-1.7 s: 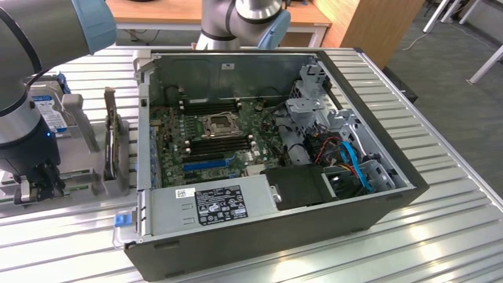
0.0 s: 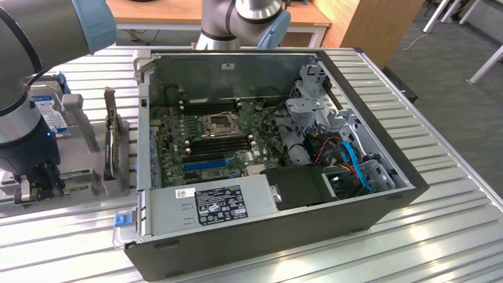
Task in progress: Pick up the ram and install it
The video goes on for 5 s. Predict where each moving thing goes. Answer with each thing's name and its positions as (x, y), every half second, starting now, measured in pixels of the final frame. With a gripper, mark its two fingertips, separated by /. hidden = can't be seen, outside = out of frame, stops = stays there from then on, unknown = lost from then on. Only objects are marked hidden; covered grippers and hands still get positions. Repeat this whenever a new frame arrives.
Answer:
green RAM stick: (42, 194) (42, 194) (41, 194) (40, 194) (37, 192) (33, 189) (28, 187) (23, 183) (18, 178) (14, 171) (10, 164)
black robot gripper: (54, 194)/(53, 189) (54, 193)/(53, 190) (54, 193)/(53, 190) (54, 193)/(53, 190) (52, 191)/(51, 188) (49, 188)/(48, 185) (46, 185)/(46, 182) (43, 181)/(42, 178) (39, 175)/(38, 171) (33, 168)/(33, 165) (28, 161)/(27, 158)

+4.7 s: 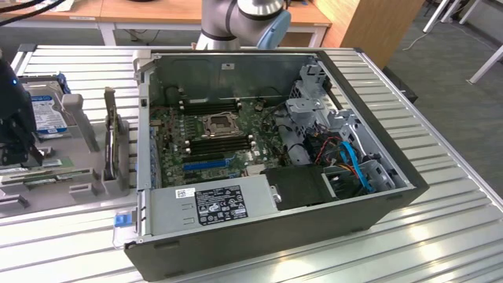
green RAM stick: (12, 168) (9, 161) (7, 154) (5, 147) (4, 139) (2, 132) (1, 125) (1, 119) (0, 115) stops
black robot gripper: (31, 166)/(31, 163) (26, 158)/(25, 155) (22, 153)/(21, 150) outside outside outside outside outside outside outside outside

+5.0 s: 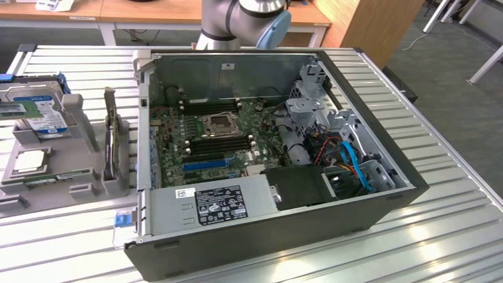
green RAM stick: (0, 112) (2, 112) (5, 111) (10, 111) (16, 111) (26, 110) (36, 110) (47, 109) (58, 109) (69, 107) (81, 107)
black robot gripper: outside outside (7, 109)/(7, 106) (18, 109)/(18, 106) (28, 108)/(28, 105) (39, 108)/(39, 105) (51, 107)/(51, 104) (63, 107)/(63, 104) (75, 106)/(75, 103) (87, 106)/(87, 102) (99, 105)/(99, 102)

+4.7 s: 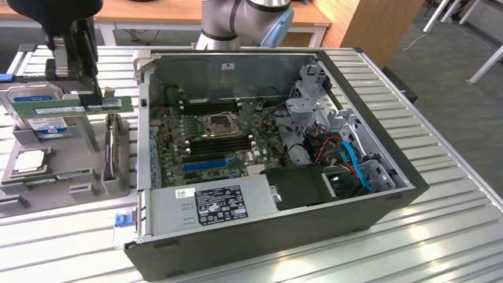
green RAM stick: (74, 107) (86, 106) (97, 106) (108, 105) (121, 105) (133, 104) (144, 103) (156, 102) (167, 102) (177, 101) (187, 101)
black robot gripper: (92, 105)/(92, 102) (104, 105)/(104, 102) (116, 104)/(116, 101) (127, 103)/(127, 100) (139, 103)/(139, 100) (151, 102)/(151, 99) (162, 102)/(162, 98) (173, 101)/(173, 97) (184, 100)/(184, 97) (195, 100)/(195, 96) (205, 99)/(205, 96)

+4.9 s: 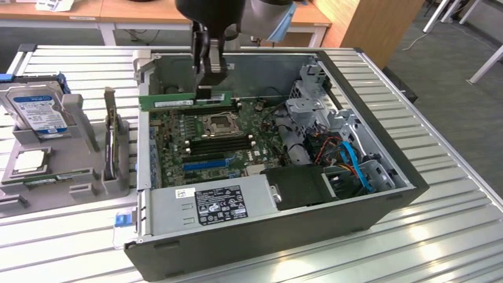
green RAM stick: (186, 101) (195, 100) (204, 100) (213, 100) (219, 100) (222, 100) (222, 99) (222, 97) (221, 95) (220, 92) (219, 88)
black robot gripper: (204, 99)/(204, 96) (213, 99)/(213, 95) (222, 98)/(222, 95) (231, 97)/(231, 94) (237, 97)/(237, 94) (241, 97)/(240, 94) (241, 97)/(240, 94) (240, 95)/(239, 92) (239, 93)/(238, 89) (238, 90)/(237, 86) (237, 85)/(236, 82)

